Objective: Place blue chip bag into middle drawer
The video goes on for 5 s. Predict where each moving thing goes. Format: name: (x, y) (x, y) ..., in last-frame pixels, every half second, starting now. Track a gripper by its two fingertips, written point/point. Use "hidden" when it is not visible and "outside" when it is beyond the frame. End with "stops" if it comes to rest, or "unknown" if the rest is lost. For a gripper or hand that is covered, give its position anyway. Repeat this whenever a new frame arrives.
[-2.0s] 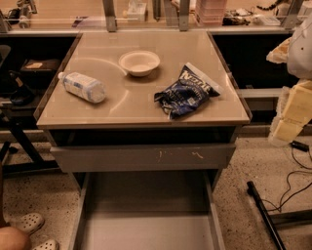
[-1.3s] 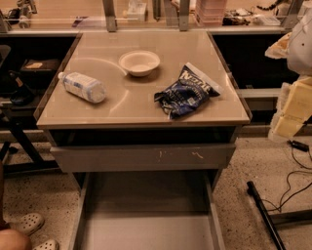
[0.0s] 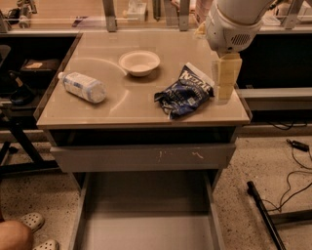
robot gripper with yellow fingers: (221, 102)/(195, 36) (221, 103)/(196, 38) (222, 106)/(196, 43) (219, 108)/(194, 49) (213, 109)/(189, 55) (209, 113)/(185, 62) (205, 114)/(181, 68) (199, 112)/(182, 77) (192, 105)/(184, 83) (192, 103)/(187, 89) (193, 102)/(188, 91)

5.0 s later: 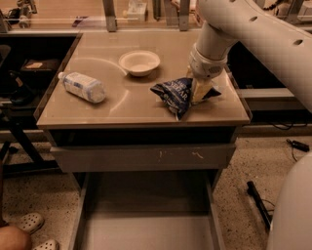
blue chip bag: (186, 95) (191, 98) (193, 109) (187, 123) (187, 128) (179, 155) (171, 186) (168, 189) (160, 196) (152, 203) (149, 206)
robot gripper with yellow fingers: (193, 102)/(188, 91) (198, 107)/(193, 96) (200, 120)/(196, 108) (193, 135)/(191, 122) (194, 141)/(192, 127) (185, 167)/(183, 155) (176, 198)/(175, 187) (172, 202)/(172, 191) (162, 208)/(162, 198) (153, 214)/(154, 205) (151, 218)/(152, 208)

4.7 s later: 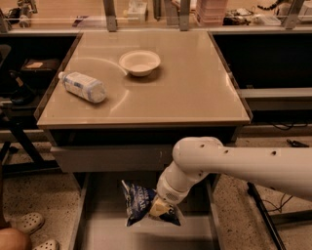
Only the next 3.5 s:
blue chip bag: (150, 204) (149, 207) (148, 216) (151, 220) (152, 224) (152, 226) (152, 225) (154, 224)
robot gripper with yellow fingers: (152, 216)/(153, 206) (151, 218)/(151, 209) (150, 228)/(151, 218) (150, 230)/(151, 222) (151, 233)/(152, 225) (151, 235)/(152, 226) (151, 234)/(152, 226) (145, 244)/(152, 217)

